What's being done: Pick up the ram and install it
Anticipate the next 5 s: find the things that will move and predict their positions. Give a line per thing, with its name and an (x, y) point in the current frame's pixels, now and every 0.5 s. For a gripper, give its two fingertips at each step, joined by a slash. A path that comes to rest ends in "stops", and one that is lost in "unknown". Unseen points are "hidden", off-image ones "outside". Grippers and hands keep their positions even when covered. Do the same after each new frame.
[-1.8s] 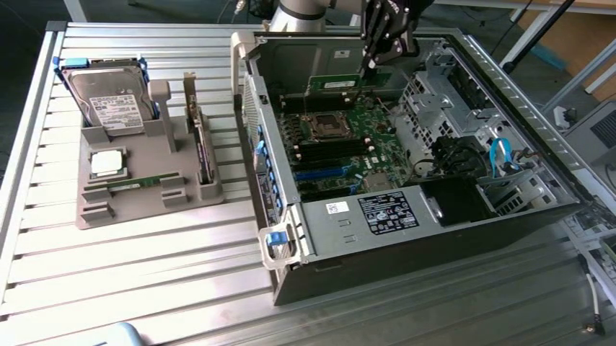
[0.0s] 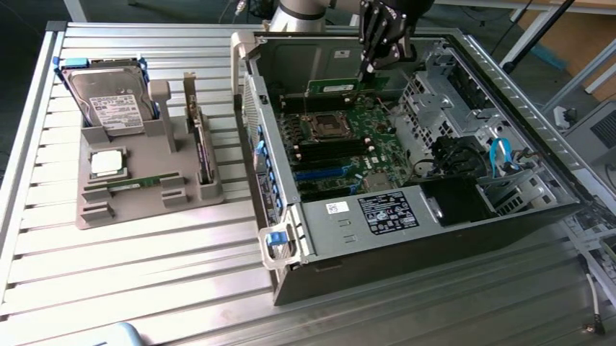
green RAM stick: (347, 86) (346, 89) (345, 93) (344, 97) (342, 100) (341, 105) (339, 109) (338, 113) (337, 116) (337, 119) (336, 122)
gripper: (363, 77)/(363, 77) (362, 79)/(362, 80) (360, 84)/(360, 85) (358, 89)/(358, 89) (356, 93)/(357, 94) (355, 97)/(355, 98) (353, 102)/(353, 103) (351, 106)/(352, 107) (350, 111)/(350, 112) (348, 115)/(349, 116) (348, 117)/(348, 117)

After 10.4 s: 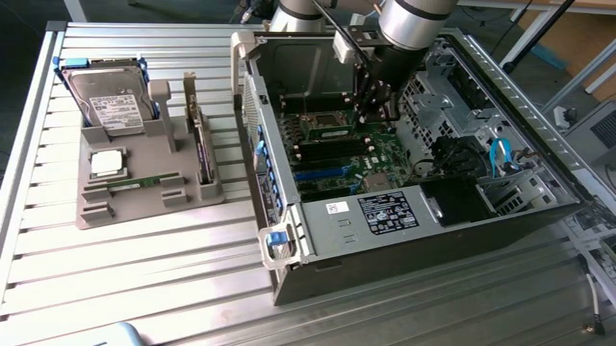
green RAM stick: (344, 131) (343, 133) (342, 136) (341, 138) (340, 140) stops
gripper: (357, 125)/(357, 126) (356, 128)/(356, 128) (355, 130)/(355, 131) (354, 133)/(354, 134) (353, 136)/(353, 137) stops

